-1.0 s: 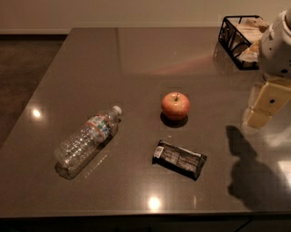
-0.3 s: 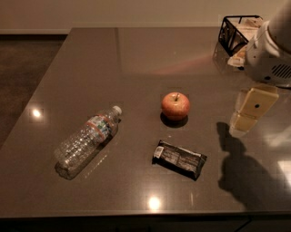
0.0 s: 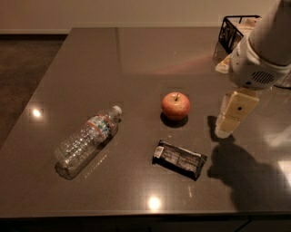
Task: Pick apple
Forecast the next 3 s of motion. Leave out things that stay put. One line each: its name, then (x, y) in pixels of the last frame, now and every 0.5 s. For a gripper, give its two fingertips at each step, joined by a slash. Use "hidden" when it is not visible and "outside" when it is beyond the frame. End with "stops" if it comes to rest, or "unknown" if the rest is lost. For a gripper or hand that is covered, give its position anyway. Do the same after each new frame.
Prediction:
robot gripper: (221, 135)/(217, 69) (203, 133)/(201, 75) (193, 130)/(192, 77) (186, 129)/(186, 79) (181, 130)/(182, 82) (175, 125)/(176, 90) (173, 120)/(175, 94)

